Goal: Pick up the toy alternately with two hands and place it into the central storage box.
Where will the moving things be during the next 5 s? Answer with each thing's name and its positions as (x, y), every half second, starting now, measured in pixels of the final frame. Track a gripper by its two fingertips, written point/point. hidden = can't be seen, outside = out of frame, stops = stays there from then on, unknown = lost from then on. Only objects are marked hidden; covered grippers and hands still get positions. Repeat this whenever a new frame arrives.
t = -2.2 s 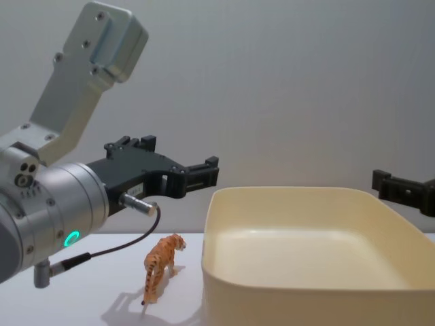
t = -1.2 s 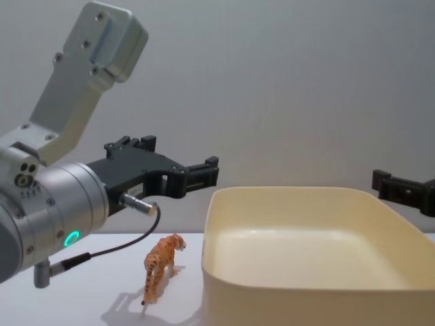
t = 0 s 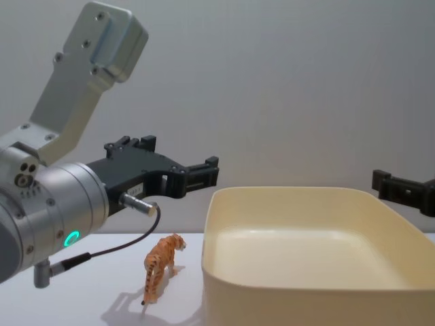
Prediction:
robot's right gripper: (380, 161)/outside (381, 161)/outside (405, 160)/outside outside outside outside outside (427, 258)/outside outside outside (434, 161)/outside

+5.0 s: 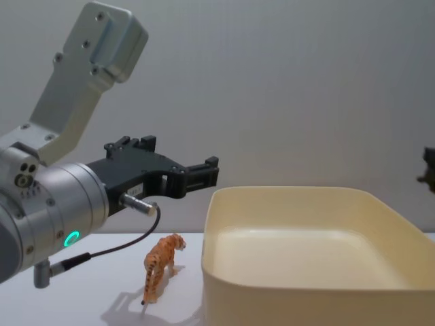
black toy bear: (434, 171) (377, 211) (320, 251) (309, 259) stops
robot's right gripper: (434, 161)/outside (358, 138)/(381, 134) (321, 137)/(366, 131) (381, 142)/outside outside outside outside outside outside outside outside

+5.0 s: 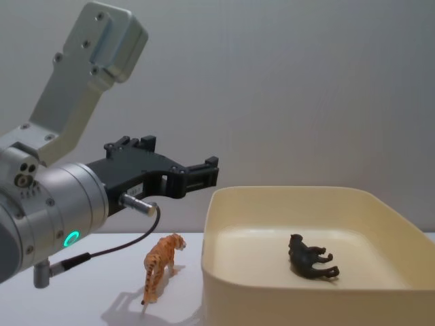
tan toy cow: hidden hidden (419, 162) (389, 207) (359, 253) (355, 255) stops
robot's left gripper: (152, 148)/(210, 168) (152, 148)/(210, 169) (152, 148)/(210, 168) (152, 148)/(210, 169) (152, 148)/(210, 168) (152, 148)/(210, 169) (154, 154)/(212, 169) (125, 148)/(185, 153) (111, 161)/(168, 162) (127, 189)/(180, 191) (140, 209)/(192, 213)
robot's right gripper: outside outside (404, 155)/(423, 154) (344, 143)/(373, 142) (330, 140)/(379, 137) (386, 139)/outside (411, 139)/outside (418, 140)/outside stops

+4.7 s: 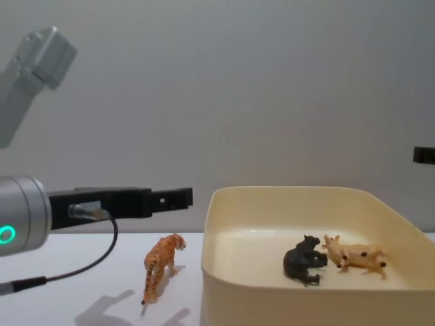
orange toy tiger: (162, 262) (162, 262) (162, 262) (162, 262) (162, 262) (162, 262) (161, 262) (157, 262) (150, 249) (160, 205) (184, 159)
robot's left gripper: (132, 199)/(185, 201) (145, 214)/(196, 218) (144, 229)/(194, 233) (136, 238)/(188, 240) (138, 245)/(191, 250) (137, 252)/(188, 259) (133, 260)/(180, 266) (142, 263)/(166, 267) (139, 252)/(155, 254) (137, 198)/(153, 199) (173, 156)/(189, 157)

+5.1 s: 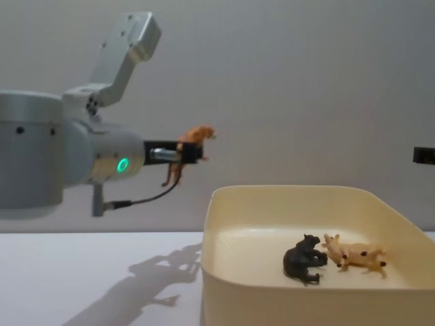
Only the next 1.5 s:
orange toy tiger: (189, 150) (222, 140) (244, 164) (265, 219)
robot's left gripper: (183, 149)/(198, 150) (216, 143)/(231, 145) (232, 154)/(246, 155) (232, 155)/(262, 159)

